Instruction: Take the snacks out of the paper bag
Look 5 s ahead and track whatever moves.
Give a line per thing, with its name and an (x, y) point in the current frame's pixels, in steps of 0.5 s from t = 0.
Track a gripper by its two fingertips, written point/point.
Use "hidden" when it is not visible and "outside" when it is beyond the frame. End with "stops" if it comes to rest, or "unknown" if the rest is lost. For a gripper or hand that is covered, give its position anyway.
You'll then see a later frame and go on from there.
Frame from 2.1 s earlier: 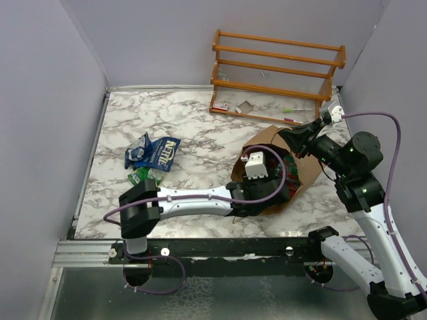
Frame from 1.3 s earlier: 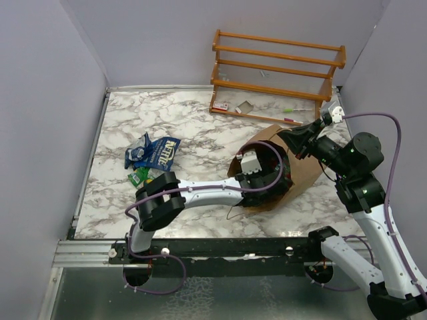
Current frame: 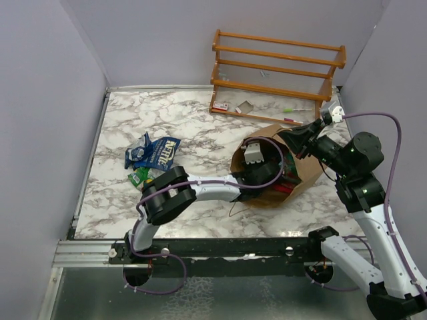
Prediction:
brown paper bag: (277, 166) (277, 167) (276, 172) (275, 172) (274, 172) (274, 172) (274, 172) (274, 172) (271, 174) (267, 177) (264, 179)
blue and red crisp bag: hidden hidden (249, 164) (223, 153) (173, 127) (130, 105) (134, 133) (143, 142) (145, 142) stops
teal and red candy bag: (289, 167) (288, 169) (278, 172) (278, 171) (278, 171) (278, 171) (278, 171) (278, 171) (276, 174) (271, 180) (267, 185)
small red snack packet: (284, 187) (284, 189) (277, 195) (278, 194) (278, 194) (278, 194) (278, 194) (278, 194) (278, 196) (276, 201) (274, 205)
crumpled blue and white snack bag: (137, 151) (137, 151) (137, 151) (137, 151) hidden hidden hidden hidden hidden (127, 155) (127, 155)
robot's left gripper: (261, 166)/(261, 166) (263, 162)/(263, 162) (260, 166)/(261, 166) (228, 160)/(228, 161) (172, 135)/(172, 135) (143, 102)/(144, 102) (141, 120)/(141, 120) (139, 143)/(146, 135) (151, 128)/(166, 119) (192, 148)/(206, 152) (204, 178)/(216, 188)
robot's right gripper: (278, 131)/(278, 131) (278, 131)/(278, 130) (280, 130)/(280, 129) (282, 128)/(283, 128) (282, 128)/(282, 128) (282, 128)/(282, 128) (282, 128)/(282, 128) (282, 128)/(282, 128) (280, 131)/(281, 131) (257, 173)/(257, 173) (261, 158)/(261, 158)

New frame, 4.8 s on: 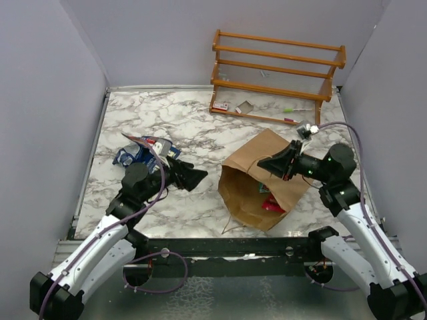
brown paper bag: (264, 179) (265, 179) (266, 178) (266, 177) (268, 173) (269, 170) (269, 172) (269, 170) (270, 166) (270, 169) (273, 169)
teal and red candy bag: (267, 185) (267, 185) (267, 184) hidden hidden hidden (271, 181) (272, 178) (275, 175) (274, 175) (263, 179)
small red snack packet: (274, 205) (274, 205) (274, 204) (278, 203) (280, 199) (280, 195) (279, 196) (282, 192) (280, 188) stops
robot's left gripper: (195, 165)/(208, 172) (239, 209)/(250, 227) (255, 196)/(266, 208) (257, 185)/(266, 194) (262, 175)/(276, 186) (263, 178)/(265, 180) (262, 178)/(263, 178) (256, 176)/(266, 187) (263, 173)/(266, 176) (262, 174)/(262, 175) (252, 184)/(252, 184)
robot's right gripper: (258, 163)/(258, 163) (261, 159)/(261, 159) (263, 159)/(263, 159) (265, 156)/(265, 156) (265, 156)/(265, 156) (266, 154)/(267, 154) (268, 152)/(269, 152) (270, 151)/(270, 151) (270, 152)/(270, 152) (270, 152)/(271, 151) (275, 147)/(275, 147)

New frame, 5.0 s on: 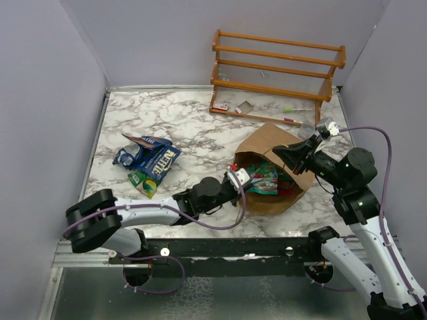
teal and red candy bag: (263, 179) (240, 170) (215, 149) (184, 130) (156, 132) hidden (151, 136) stops
teal Fox's candy bag: (283, 177) (274, 173) (274, 172) (274, 172) (275, 172) (276, 173) (276, 173) (276, 173) (276, 173) (277, 173) hidden
robot's left gripper: (253, 184)/(253, 184) (225, 175)/(225, 175) (199, 154)/(199, 154) (183, 140)/(183, 140) (146, 128)/(146, 129) (145, 142)/(146, 143) (161, 138)/(177, 139) (209, 167)/(222, 177) (255, 196)/(264, 207) (267, 183)/(273, 191) (269, 165)/(280, 175)

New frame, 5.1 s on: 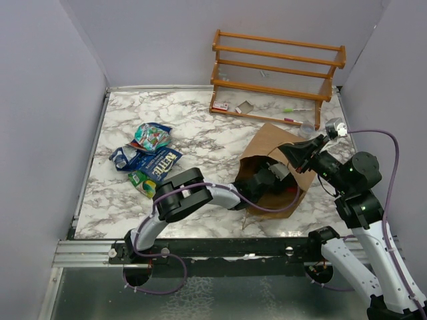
brown paper bag: (274, 171) (275, 166) (275, 162) (275, 164) (277, 167) (278, 165) (278, 159) (282, 158) (286, 165) (285, 165) (274, 166)
teal Fox's candy bag: hidden hidden hidden hidden (274, 177) (264, 181) (243, 148) (160, 97) (155, 136) (154, 141) (155, 144)
small red snack packet: (288, 187) (288, 182) (285, 177) (282, 176) (283, 176) (283, 173) (284, 166) (287, 165) (287, 173) (287, 174) (281, 174)
blue M&M's packet: hidden hidden hidden hidden hidden hidden (288, 152) (291, 151) (289, 161) (289, 162) (284, 163)
robot's left gripper: (269, 164)/(283, 177) (269, 156)/(285, 168) (274, 163)/(275, 164) (273, 164)/(273, 164) (267, 186)/(267, 187) (257, 173)/(257, 173) (230, 136)/(230, 136) (157, 104)/(157, 104) (142, 129)/(142, 129) (154, 135)/(155, 135) (159, 134)/(177, 134)
robot's right gripper: (280, 144)/(280, 143) (279, 144)/(279, 144) (279, 144)/(279, 144) (279, 144)/(279, 144) (280, 142)/(280, 142) (286, 134)/(286, 134) (288, 124)/(288, 124) (295, 119)/(295, 119) (296, 113)/(297, 113) (296, 115)/(296, 115) (278, 135)/(278, 135)

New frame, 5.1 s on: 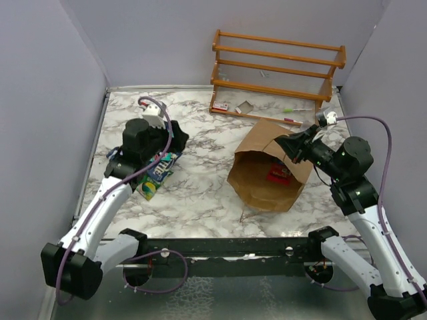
robot's left gripper: (171, 133)/(189, 136) (231, 178)/(242, 190) (267, 188)/(272, 193) (272, 178)/(277, 182) (272, 169)/(291, 183) (270, 169)/(284, 178) (273, 171)/(274, 172) (268, 164)/(285, 177) (271, 163)/(286, 174) (274, 169)/(275, 170) (273, 173)/(273, 173)

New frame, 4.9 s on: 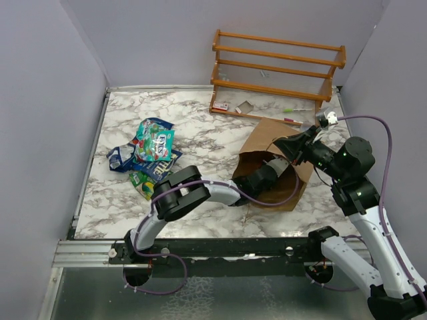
small red snack packet: hidden (276, 182) (251, 162) (190, 129) (159, 133) (138, 144) (122, 142) (118, 131) stops
robot's left gripper: (272, 171)/(272, 172) (269, 186)/(269, 187) (255, 177)/(256, 177) (199, 142)/(200, 142) (139, 137)/(140, 137) (143, 149)/(146, 148) (145, 134)/(168, 132) (170, 138)/(191, 142) (188, 144)/(204, 155) (246, 191)/(254, 209) (273, 182)/(277, 189)
robot's right gripper: (274, 139)/(274, 139) (277, 135)/(277, 135) (286, 128)/(286, 128) (287, 128)/(287, 128) (282, 127)/(282, 127) (283, 129)/(283, 129) (285, 130)/(285, 130) (280, 133)/(280, 133) (280, 137)/(280, 137) (277, 142)/(277, 142) (277, 144)/(277, 144)

